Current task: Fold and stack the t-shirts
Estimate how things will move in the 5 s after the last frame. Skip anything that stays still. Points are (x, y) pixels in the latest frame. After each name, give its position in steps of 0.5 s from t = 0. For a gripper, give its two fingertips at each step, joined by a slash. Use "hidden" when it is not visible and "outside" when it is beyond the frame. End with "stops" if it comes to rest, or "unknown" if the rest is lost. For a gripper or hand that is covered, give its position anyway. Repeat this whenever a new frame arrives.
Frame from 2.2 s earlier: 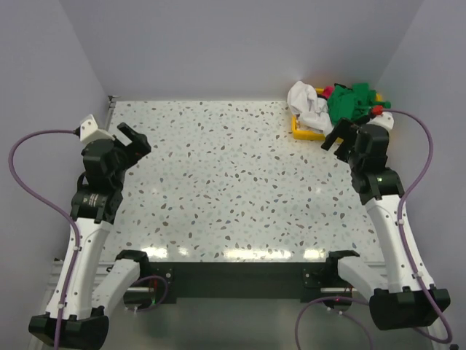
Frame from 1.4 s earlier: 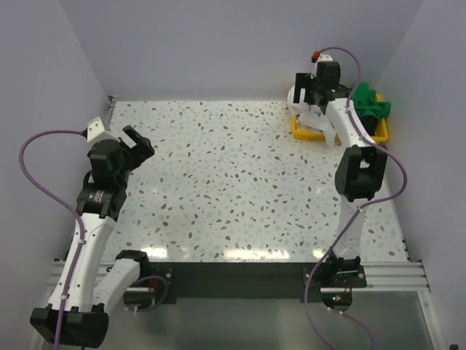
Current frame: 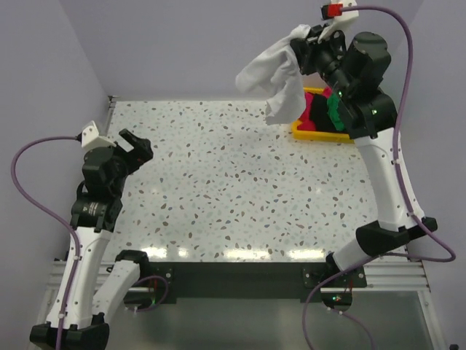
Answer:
white t-shirt: (277, 76) (237, 139) (235, 174) (243, 175) (246, 174) (244, 179) (242, 189) (246, 194) (246, 193) (240, 163) (238, 155)
robot's left gripper: (125, 154)/(147, 140) (117, 166)/(139, 150) (141, 180)/(162, 166) (170, 197)/(191, 188) (168, 198)/(189, 188) (173, 200)/(193, 190) (186, 204)/(206, 198) (197, 218)/(218, 216) (207, 215)/(207, 215) (198, 132)/(198, 132) (155, 88)/(155, 88)
robot's right gripper: (294, 40)/(294, 40) (238, 85)/(238, 85) (277, 167)/(300, 172) (225, 200)/(247, 191) (216, 207)/(230, 202) (228, 198)/(228, 198) (253, 178)/(253, 178) (268, 182)/(268, 182) (270, 183)/(270, 183) (279, 134)/(279, 134) (319, 98)/(319, 98)

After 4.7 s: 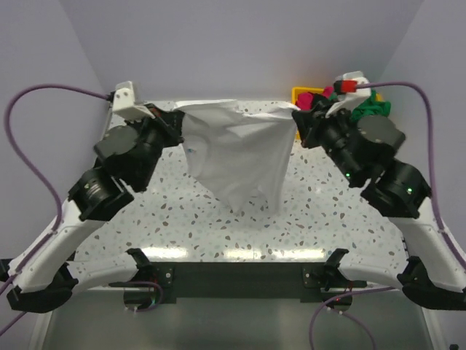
white t-shirt: (237, 149) (238, 158) (227, 179) (221, 185) (219, 183) (216, 182) (201, 183) stops
robot's left gripper: (182, 110)/(182, 110) (161, 84)/(161, 84) (153, 115)/(175, 106) (151, 141)/(174, 131) (164, 184)/(186, 176) (152, 182)/(172, 171) (135, 178)/(155, 166) (136, 168)/(157, 155) (140, 169)/(161, 157) stops
robot's right gripper: (294, 111)/(294, 111) (314, 94)/(314, 94) (226, 128)/(248, 122) (242, 149)/(266, 145) (266, 183)/(290, 182) (253, 186)/(275, 186) (229, 184)/(251, 182) (271, 137)/(289, 141) (277, 144)/(283, 145) (278, 141)/(279, 141) (284, 138)/(284, 138)

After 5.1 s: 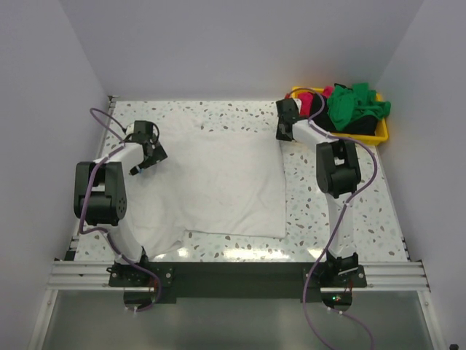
white t-shirt: (198, 183) (203, 181) (206, 180) (206, 180) (208, 178) (211, 161) stops
robot's left gripper: (139, 171)/(159, 160) (138, 171)/(159, 160) (139, 169)/(160, 158) (139, 157)/(160, 145) (150, 157)/(170, 147) (153, 136)/(173, 128) (151, 134)/(171, 126) (148, 184)/(170, 170) (148, 233)/(165, 215) (155, 228)/(158, 225) (158, 222)/(158, 222)
robot's right gripper: (285, 137)/(285, 137) (287, 125)/(287, 125) (275, 125)/(293, 125) (260, 133)/(282, 133) (257, 145)/(278, 146) (257, 128)/(278, 129) (257, 127)/(277, 128) (258, 154)/(281, 154) (266, 180)/(289, 183) (273, 182)/(296, 185) (279, 198)/(296, 202)

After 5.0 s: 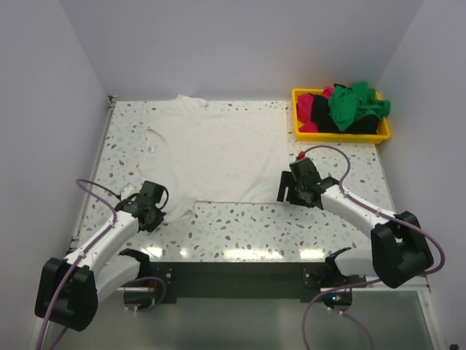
white t-shirt: (210, 157) (210, 157) (217, 163) (219, 163) (222, 162) (223, 155) (223, 151) stops
robot's left gripper: (157, 222)/(157, 222) (157, 221)/(157, 221) (162, 227)/(162, 227) (163, 224)/(163, 224) (169, 194)/(169, 194) (168, 167)/(168, 167) (165, 153)/(165, 153) (167, 149)/(167, 149) (168, 150)/(170, 148) (162, 160)/(179, 144) (183, 172)/(201, 159)
robot's right gripper: (279, 198)/(297, 202) (286, 203)/(287, 204) (291, 215)/(291, 215) (293, 220)/(293, 220) (289, 198)/(289, 198) (290, 180)/(290, 180) (292, 172)/(292, 172) (291, 165)/(291, 165) (289, 161)/(290, 161) (276, 157)/(297, 162) (260, 167)/(280, 170)

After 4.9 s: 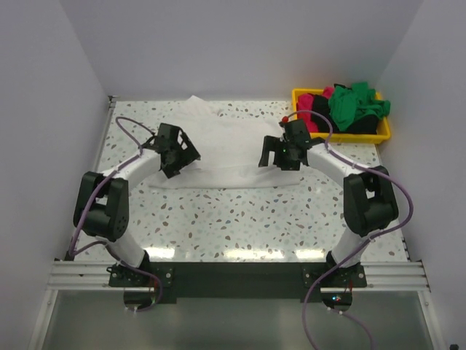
white t-shirt: (221, 149) (221, 149) (221, 149) (221, 149) (221, 149) (221, 149) (221, 149) (221, 149) (221, 150) (221, 163) (220, 181)
robot's left gripper: (181, 172)/(199, 158) (186, 159)/(204, 146) (184, 131)/(204, 121) (178, 144)/(199, 135) (195, 160)/(215, 152) (196, 148)/(216, 141) (168, 144)/(190, 134) (164, 171)/(183, 159) (163, 177)/(182, 165) (160, 196)/(178, 182) (155, 224)/(171, 205)
robot's right gripper: (260, 165)/(281, 168) (262, 168)/(283, 171) (264, 166)/(286, 168) (264, 163)/(286, 166) (265, 163)/(287, 166) (264, 160)/(286, 163) (257, 162)/(278, 163) (253, 152)/(274, 153) (262, 166)/(283, 166) (265, 182)/(286, 183) (270, 205)/(292, 208)

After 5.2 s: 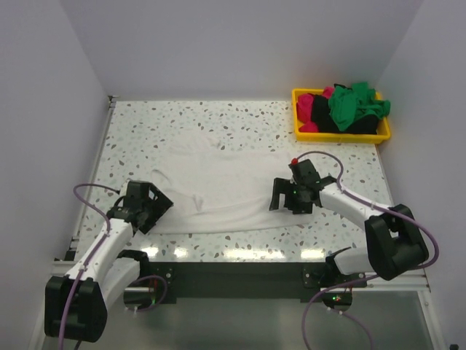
robot's left gripper: (156, 224)/(172, 206) (153, 232)/(169, 213) (149, 188)/(168, 170) (174, 130)/(195, 121) (183, 129)/(200, 124) (185, 132)/(190, 131) (187, 134)/(187, 134) (189, 136)/(189, 136) (190, 141)/(190, 141) stops
robot's right gripper: (271, 209)/(293, 212) (273, 211)/(295, 214) (271, 171)/(294, 174) (274, 161)/(298, 165) (279, 160)/(303, 164) (281, 160)/(304, 164) (284, 158)/(308, 163) (289, 150)/(310, 155) (294, 150)/(309, 155) (297, 153)/(303, 155) (300, 155)/(300, 155)

